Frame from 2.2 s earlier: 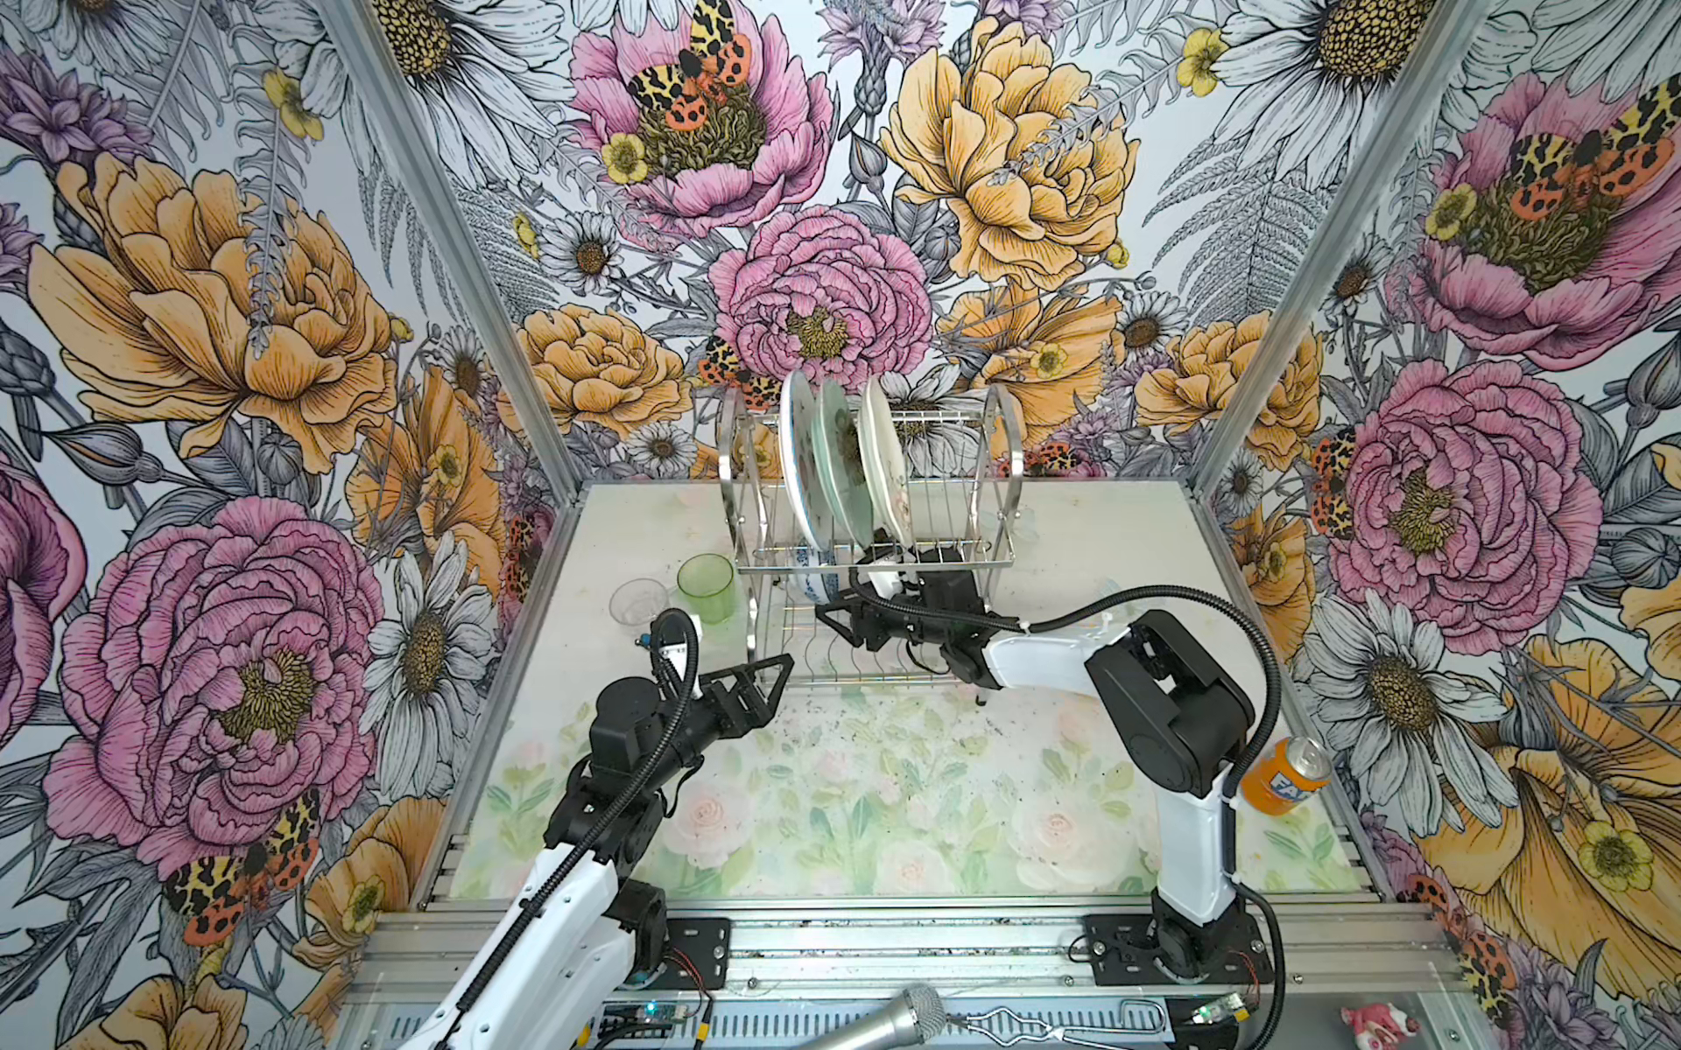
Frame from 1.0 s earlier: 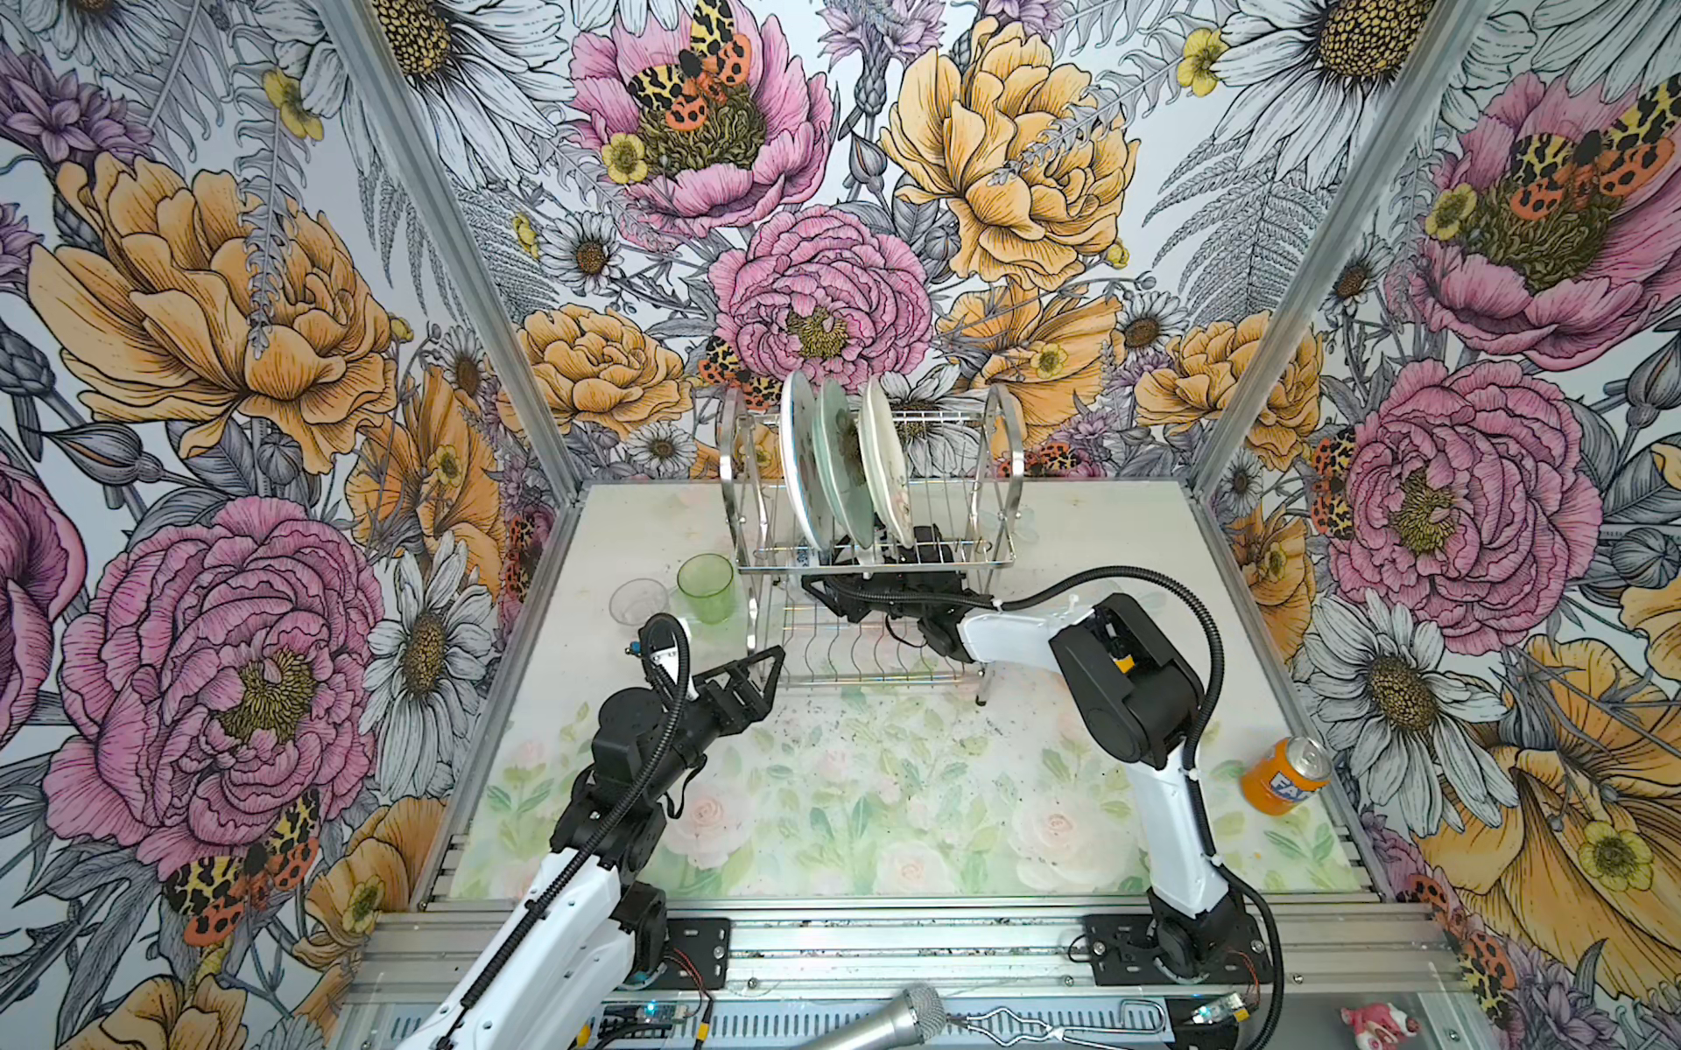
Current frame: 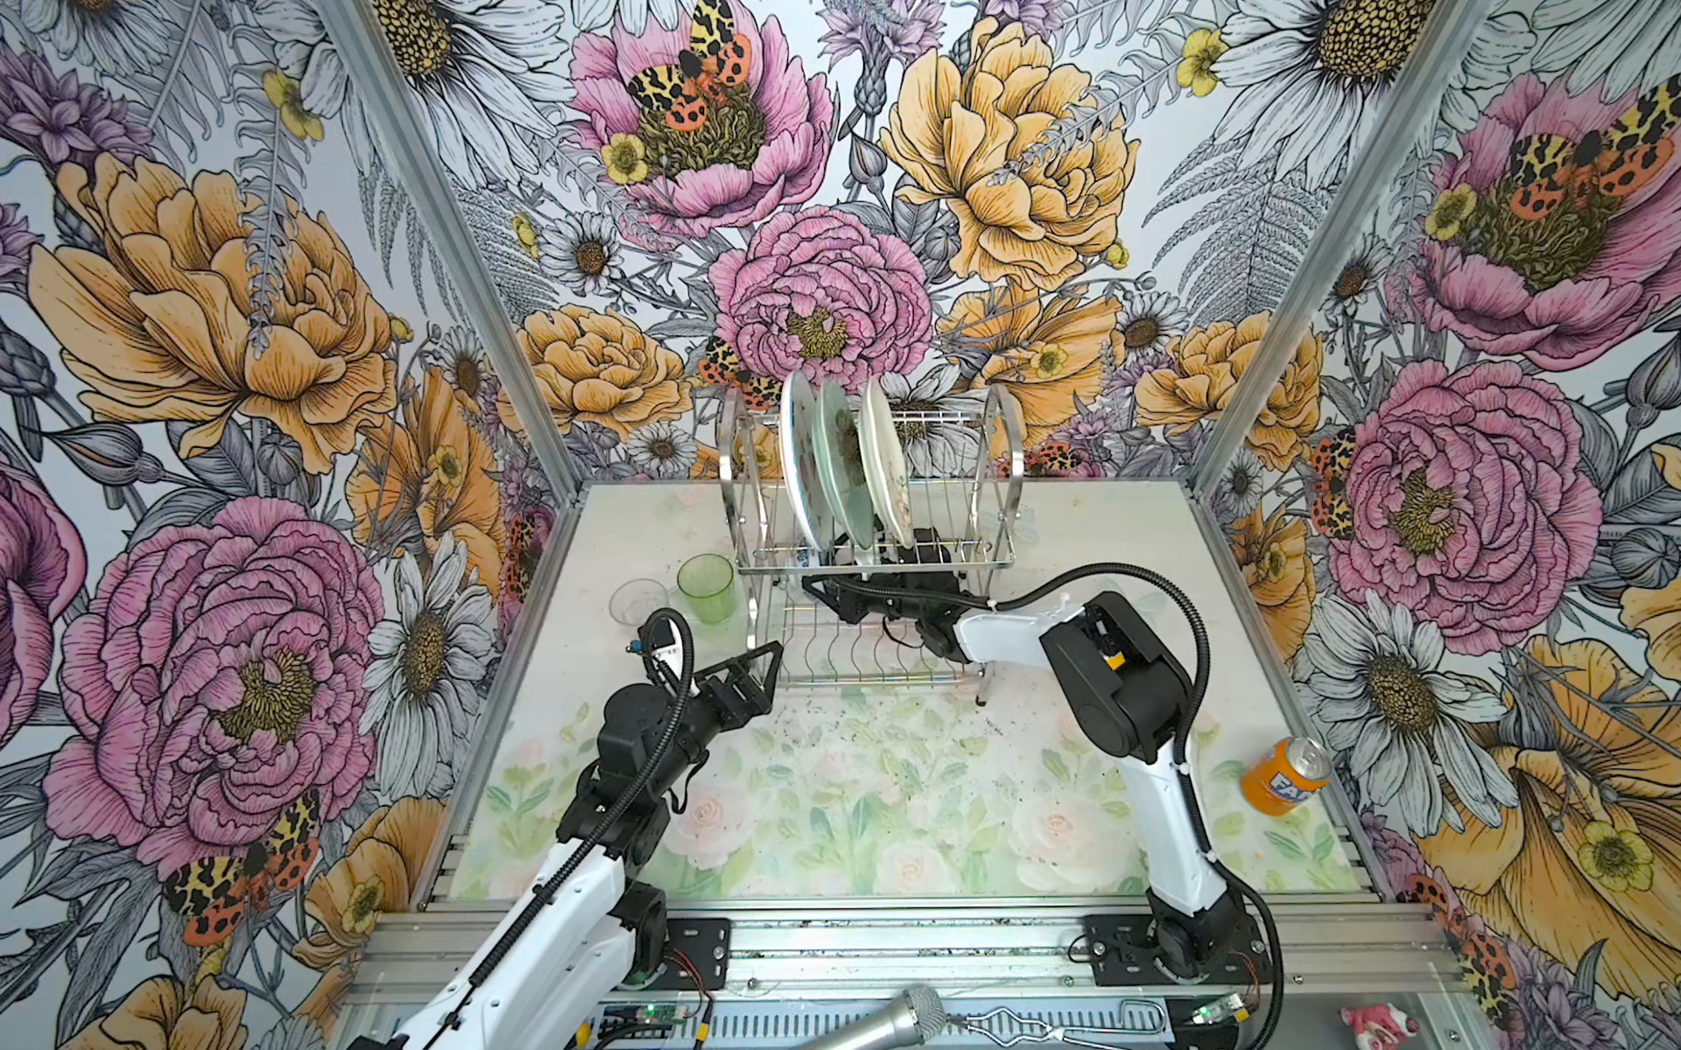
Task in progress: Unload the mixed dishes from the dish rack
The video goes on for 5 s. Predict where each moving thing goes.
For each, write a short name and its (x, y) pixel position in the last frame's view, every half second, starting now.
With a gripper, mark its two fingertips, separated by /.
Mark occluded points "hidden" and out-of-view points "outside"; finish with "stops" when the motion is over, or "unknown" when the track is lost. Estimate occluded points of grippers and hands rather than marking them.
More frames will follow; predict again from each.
blue patterned bowl: (817, 577) (817, 577) (817, 577) (817, 577) (819, 584) (822, 596) (831, 613) (875, 626) (929, 637) (982, 649) (1056, 645)
robot's left gripper: (739, 661)/(780, 647) (742, 657)/(783, 642) (743, 658)/(785, 642) (744, 656)/(785, 640) (746, 652)/(788, 637) (744, 651)/(786, 637) (740, 652)/(783, 637) (743, 651)/(785, 637) (747, 650)/(790, 637) (795, 659)/(841, 657) (834, 664)/(878, 678)
robot's right gripper: (804, 581)/(809, 578) (803, 574)/(805, 572) (799, 571)/(801, 570) (800, 573)/(802, 572) (804, 592)/(806, 590) (806, 615)/(808, 613) (815, 633)/(817, 631) (837, 654)/(839, 651) (891, 651)/(894, 648) (955, 672)/(959, 669) (1030, 650)/(1035, 648)

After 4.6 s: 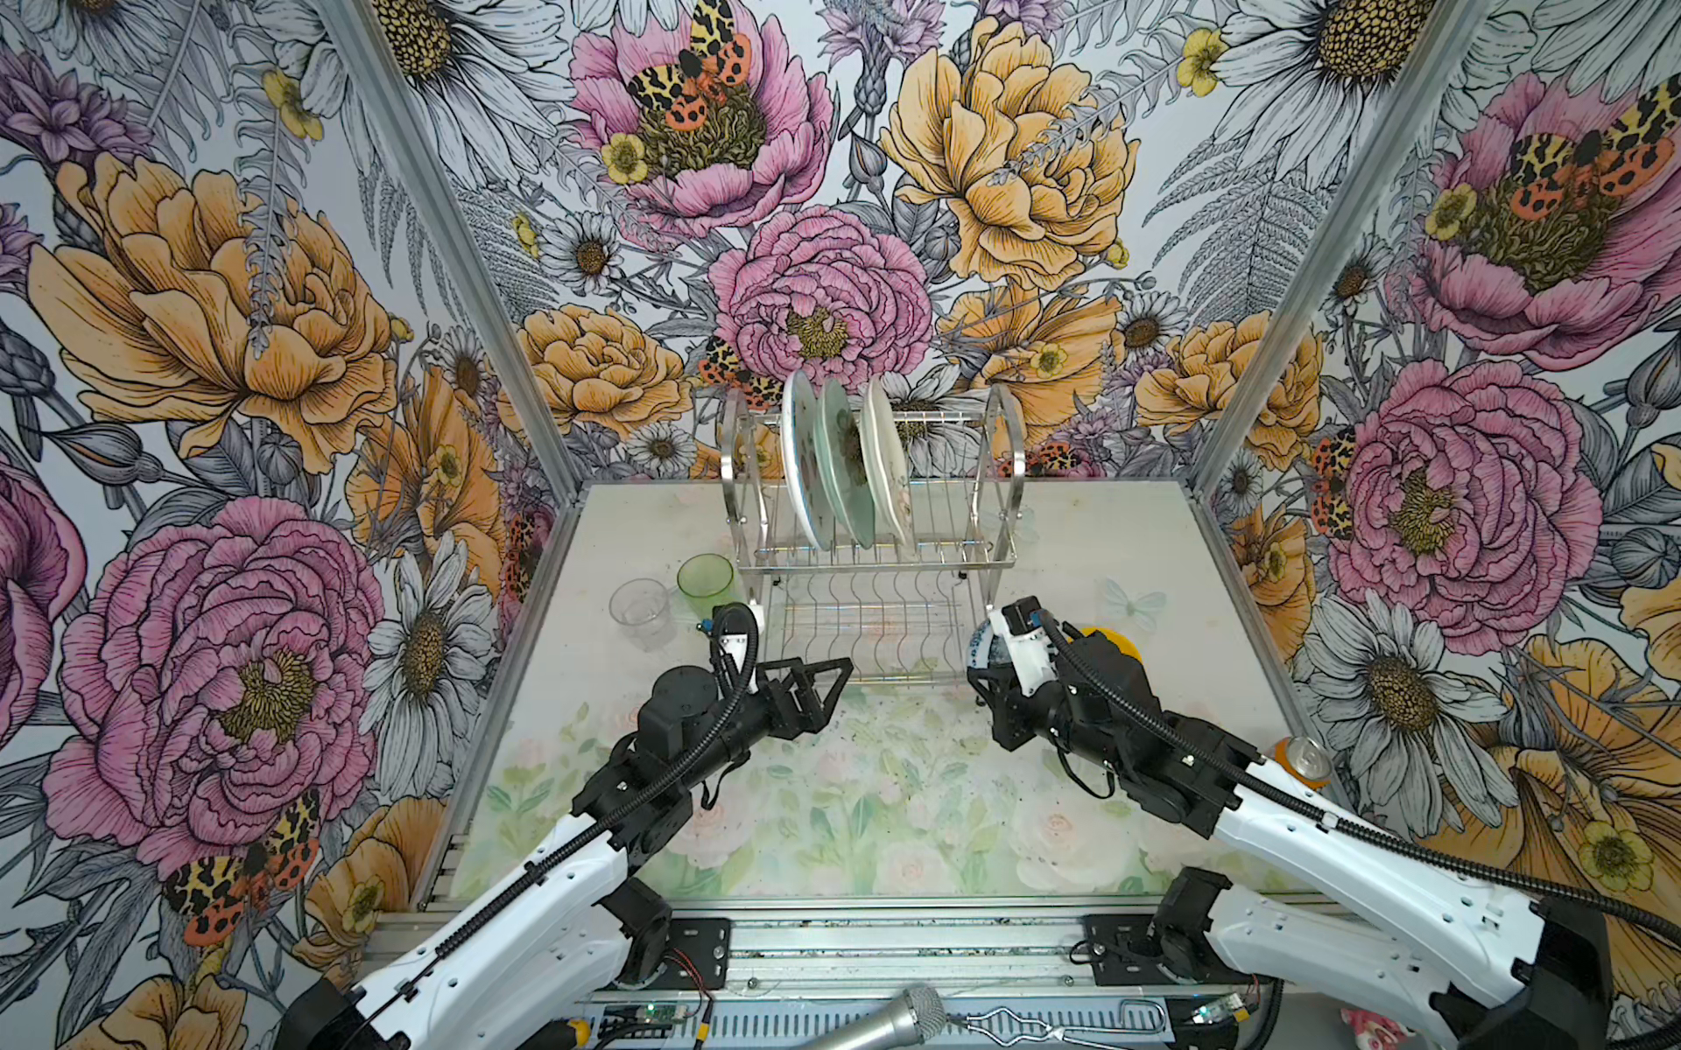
blue patterned bowl: (993, 651) (1072, 644) (1116, 645) (1126, 655) (1124, 660) (1115, 660) stops
robot's left gripper: (803, 662)/(849, 664) (841, 667)/(886, 683) (861, 675)/(904, 694) (853, 664)/(897, 685) (852, 664)/(896, 685) (850, 664)/(895, 683) (845, 665)/(891, 684) (826, 655)/(877, 669) (823, 650)/(875, 661) stops
robot's right gripper: (970, 674)/(974, 672) (1043, 646)/(1049, 645) (1072, 647)/(1077, 646) (1078, 654)/(1083, 653) (1080, 662)/(1085, 661) (1070, 662)/(1083, 659) (1070, 644)/(1099, 640) (1082, 630)/(1124, 627) (1054, 600)/(1092, 594) (1002, 581)/(1033, 565) (904, 566)/(938, 543)

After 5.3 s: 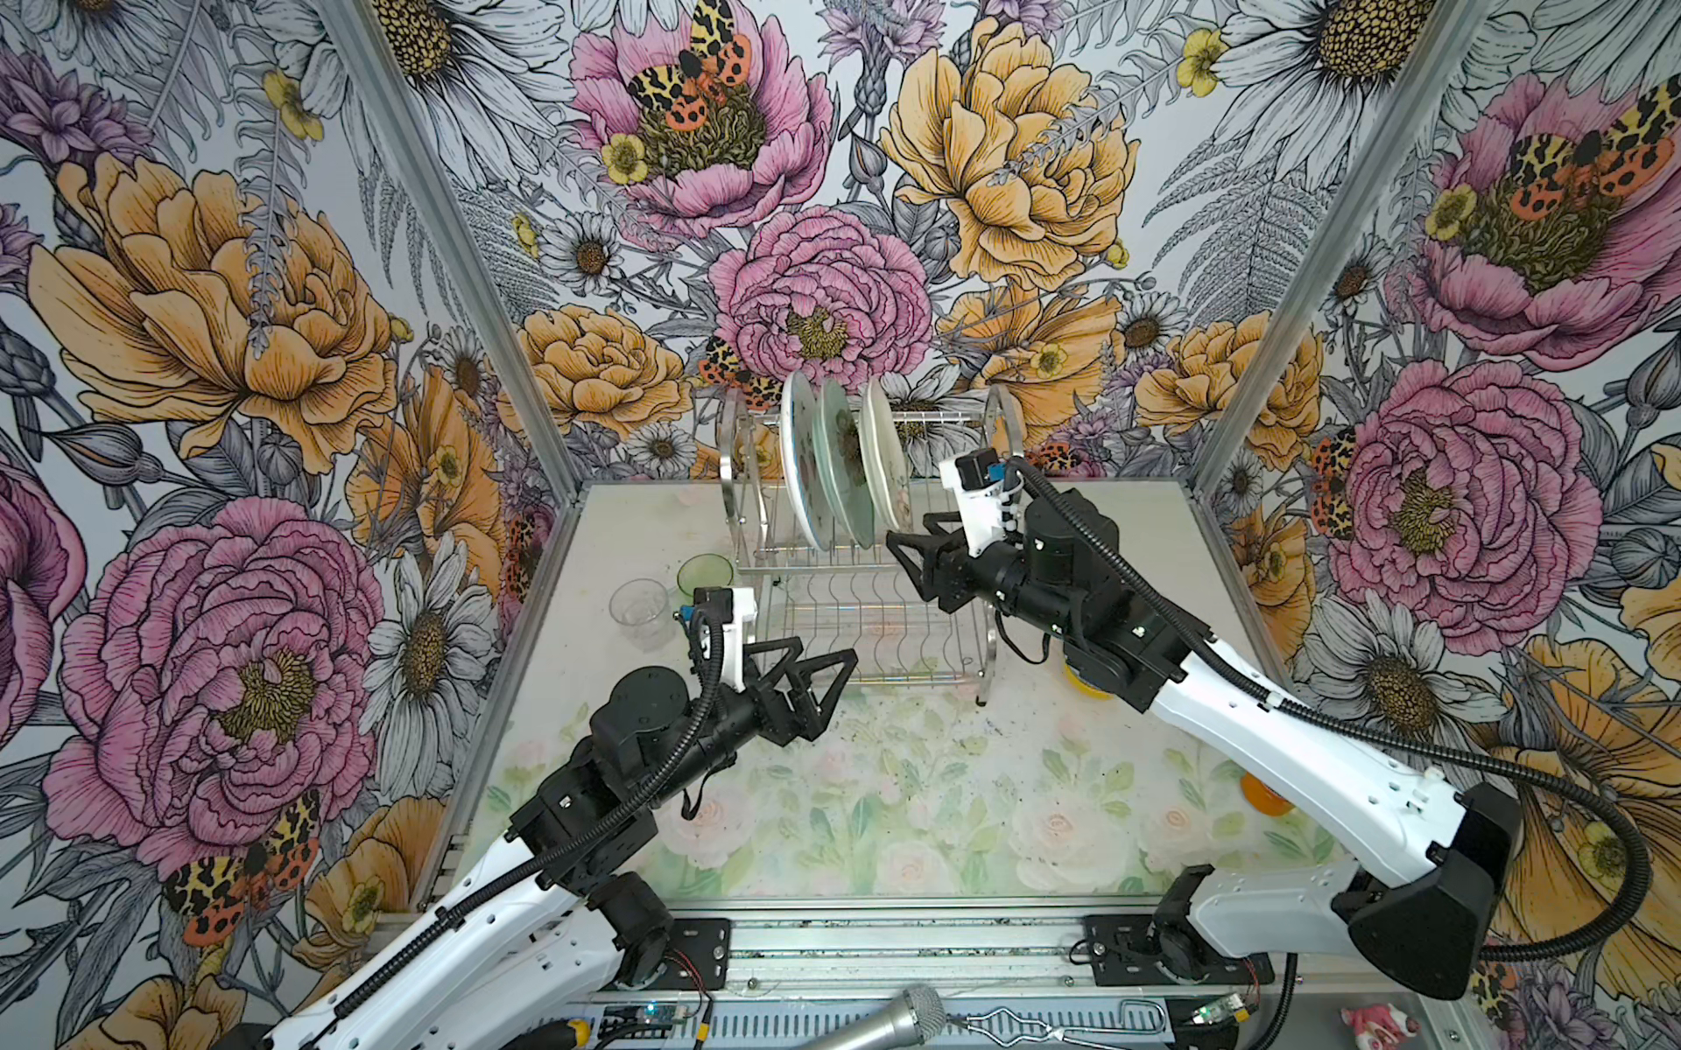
cream floral plate: (885, 462) (885, 462) (891, 454) (897, 445) (905, 442) (919, 439) (934, 434) (939, 431) (945, 438) (953, 451) (960, 474)
white green-rimmed plate: (804, 462) (804, 462) (800, 460) (797, 457) (803, 457) (819, 453) stops
robot's left gripper: (802, 642)/(854, 656) (785, 651)/(838, 666) (772, 653)/(827, 663) stops
robot's right gripper: (888, 540)/(924, 520) (869, 516)/(906, 500) (869, 492)/(892, 483) (887, 480)/(899, 475) (889, 477)/(901, 473) (900, 476)/(913, 473) (919, 470)/(931, 467) (924, 473)/(936, 469) (942, 455)/(954, 450) (963, 454)/(976, 447) (959, 542)/(969, 531)

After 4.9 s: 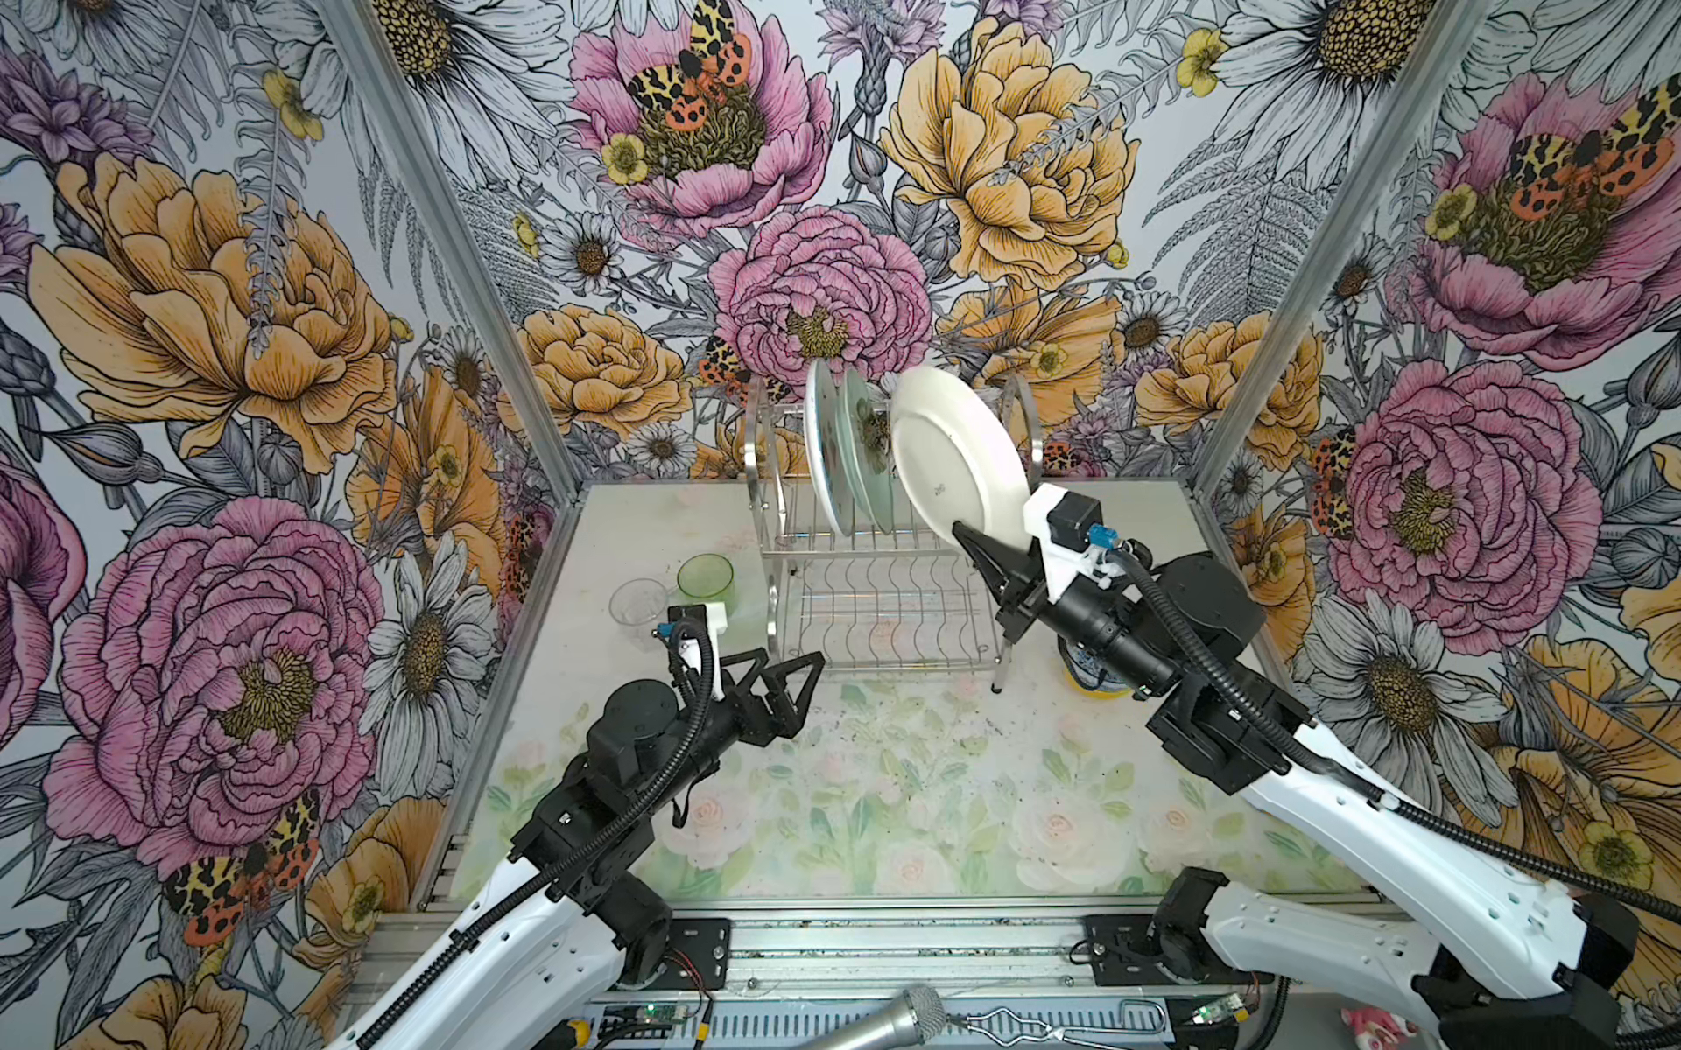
cream floral plate: (959, 462) (957, 513) (946, 549) (918, 583) (890, 617) (862, 651) (820, 663) (792, 686) (777, 701) stops
robot's left gripper: (767, 652)/(820, 657) (757, 654)/(809, 655) (754, 657)/(806, 658) (751, 660)/(803, 660) (740, 661)/(793, 657) (692, 663)/(736, 636) (700, 673)/(737, 629) (717, 688)/(743, 638) (726, 698)/(751, 646) (733, 696)/(742, 671) (738, 701)/(743, 680)
robot's right gripper: (956, 525)/(966, 514) (971, 580)/(979, 567) (957, 611)/(963, 598) (947, 631)/(953, 619) (932, 662)/(936, 650) (879, 700)/(883, 688) (836, 707)/(841, 695) (809, 726)/(814, 713) (785, 731)/(788, 718) stops

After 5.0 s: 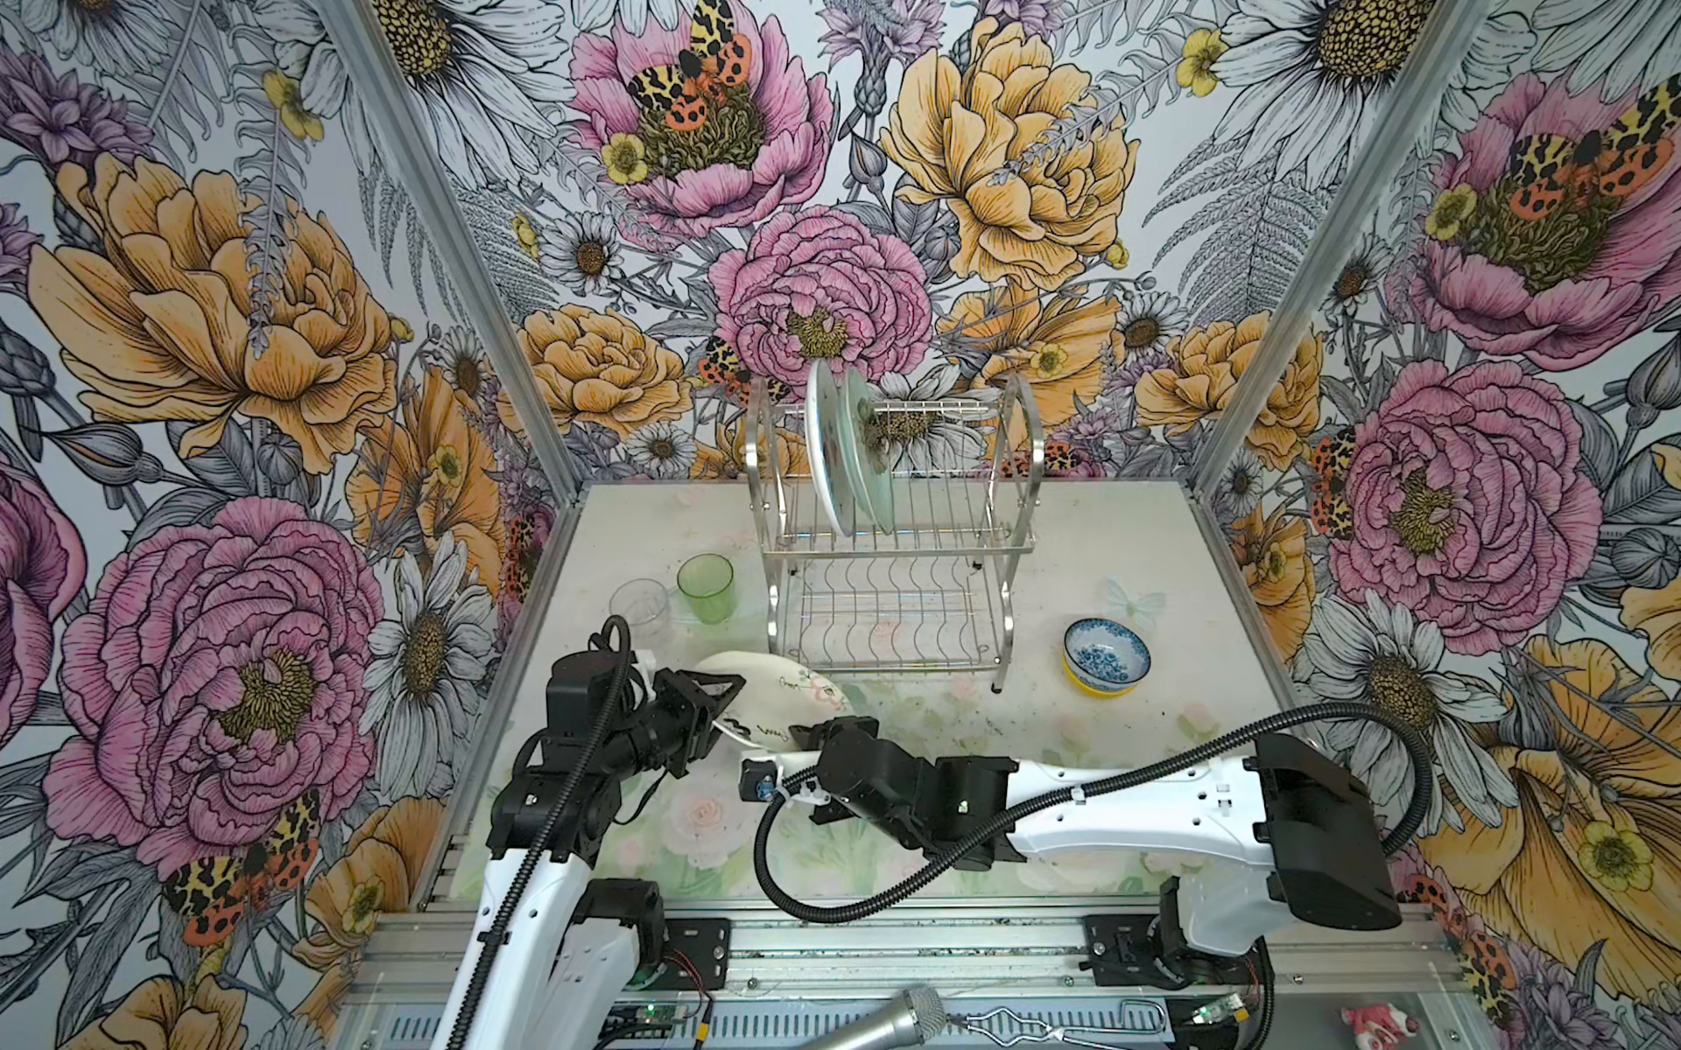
cream floral plate: (772, 703) (779, 689) (777, 682) (750, 682) (710, 683) (680, 685) (663, 698) stops
robot's left gripper: (738, 701)/(743, 680) (743, 690)/(746, 682) (738, 687)/(741, 680) (722, 691)/(725, 683) (668, 698)/(670, 689) (647, 711)/(649, 702) (634, 722)/(637, 713) (626, 723)/(629, 714) (626, 709)/(629, 700) (628, 726)/(637, 697) (618, 745)/(643, 683)
robot's right gripper: (792, 740)/(794, 727) (783, 740)/(798, 697) (805, 738)/(835, 673) (846, 707)/(886, 645) (887, 666)/(938, 611) (914, 656)/(969, 605) (926, 652)/(982, 603) stops

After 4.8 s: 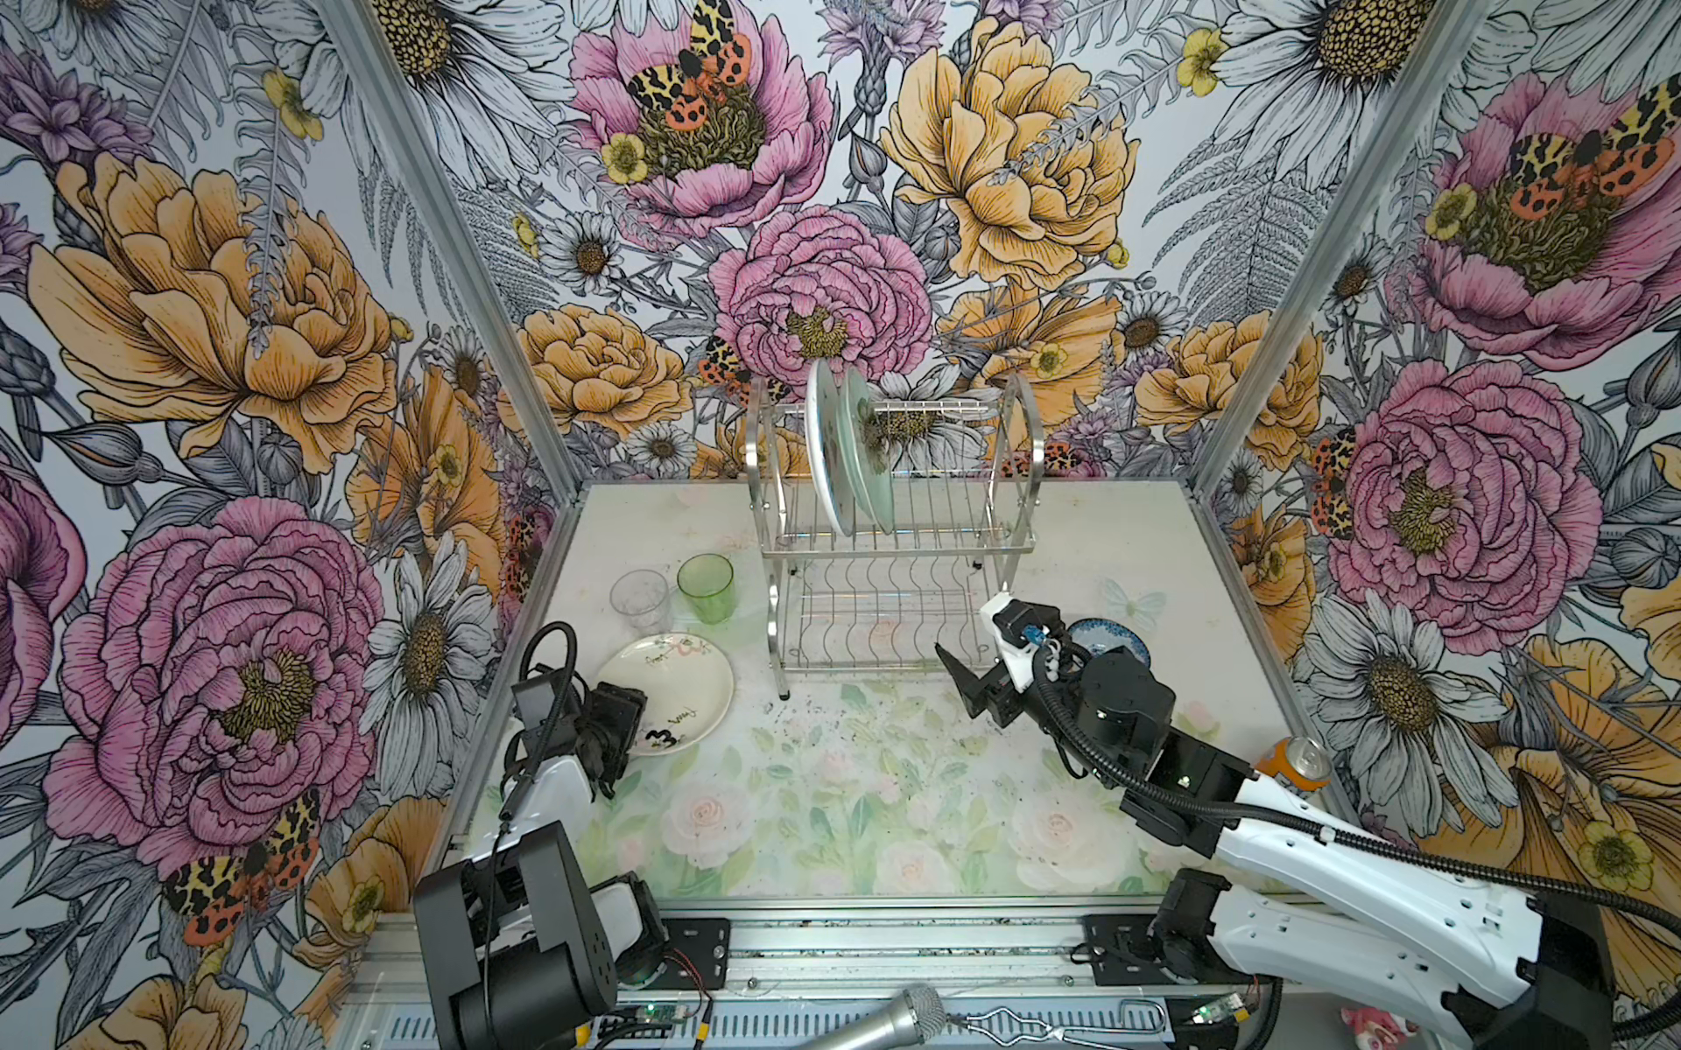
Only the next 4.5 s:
robot's left gripper: (626, 738)/(641, 692) (598, 740)/(626, 676) (593, 735)/(622, 670) (622, 692)/(668, 642) (636, 674)/(687, 636) (660, 667)/(714, 637) (669, 650)/(723, 621) (674, 636)/(729, 608) stops
robot's right gripper: (939, 647)/(996, 600) (934, 651)/(990, 604) (929, 639)/(985, 592) (917, 623)/(974, 579) (905, 578)/(964, 541) (858, 535)/(919, 502) (848, 502)/(910, 476) (856, 484)/(914, 462) (852, 481)/(904, 462) (852, 478)/(890, 464)

